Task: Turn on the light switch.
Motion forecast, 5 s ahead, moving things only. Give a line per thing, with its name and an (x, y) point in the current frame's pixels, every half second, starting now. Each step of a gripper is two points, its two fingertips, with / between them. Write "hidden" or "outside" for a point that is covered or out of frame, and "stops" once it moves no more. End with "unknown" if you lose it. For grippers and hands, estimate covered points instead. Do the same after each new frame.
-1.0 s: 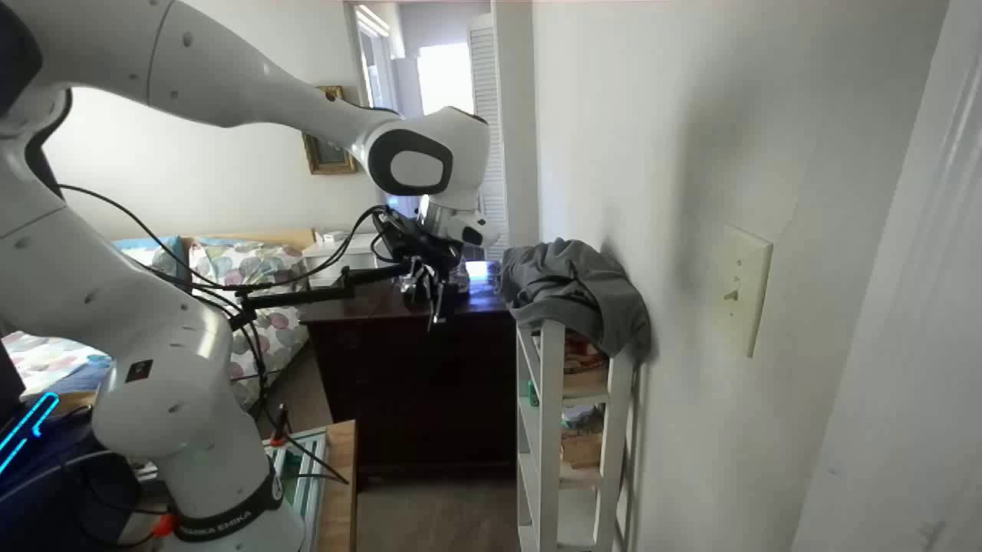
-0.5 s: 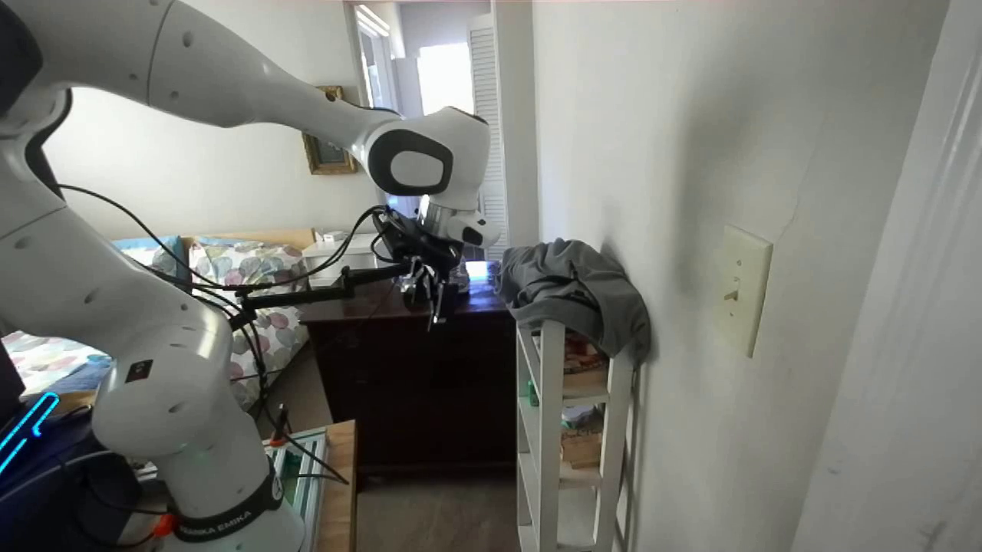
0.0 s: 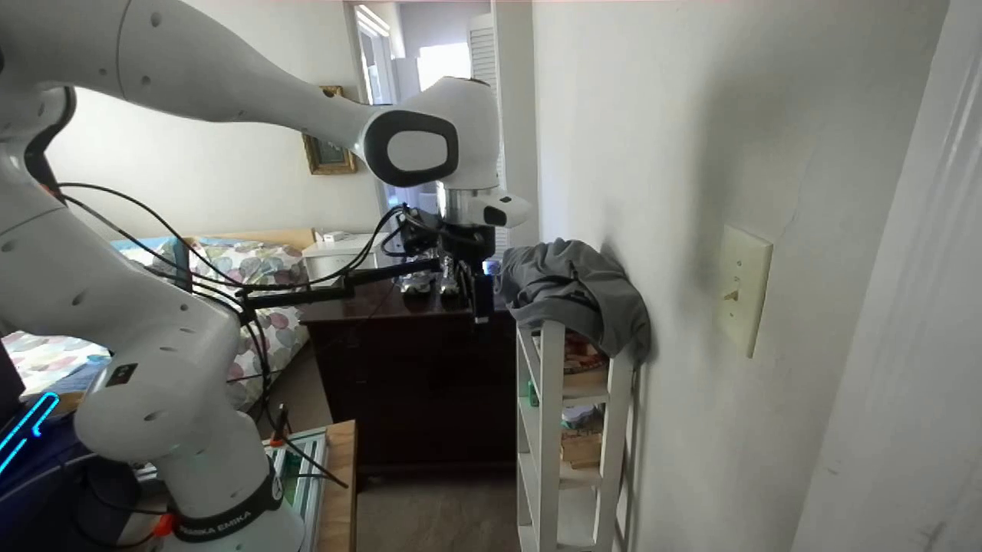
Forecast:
gripper: (480, 334)/(467, 310) (553, 331)/(535, 306) (606, 314)/(583, 289) (638, 309)/(613, 283) (681, 312)/(652, 282) (703, 318)/(681, 295) (719, 312)/(703, 296) (728, 312)/(711, 296) (723, 307)/(720, 304) (722, 303)/(719, 300) (724, 291)/(721, 288)

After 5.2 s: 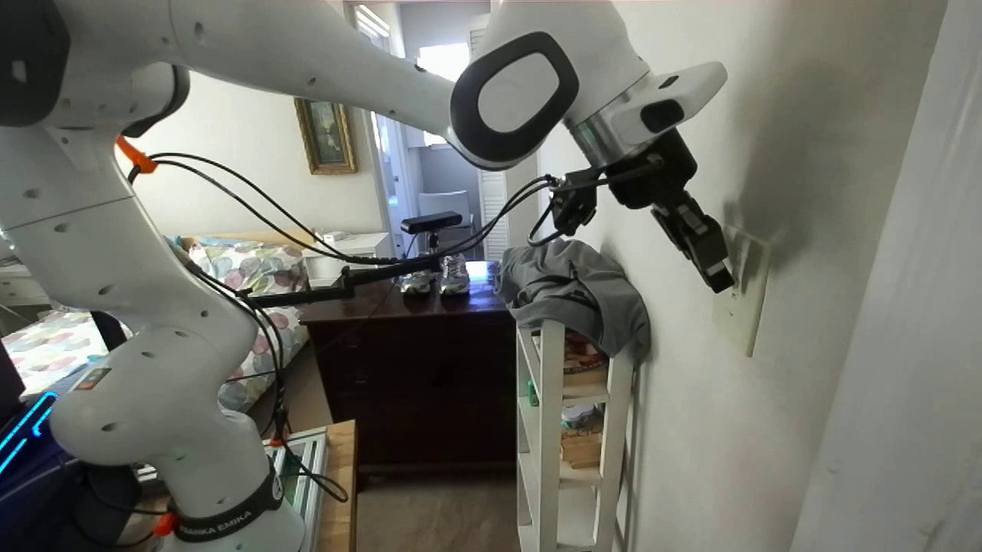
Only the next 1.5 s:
gripper: (726, 288)/(720, 283) (628, 261)/(617, 246) (525, 254)/(525, 233) (504, 256)/(506, 234)

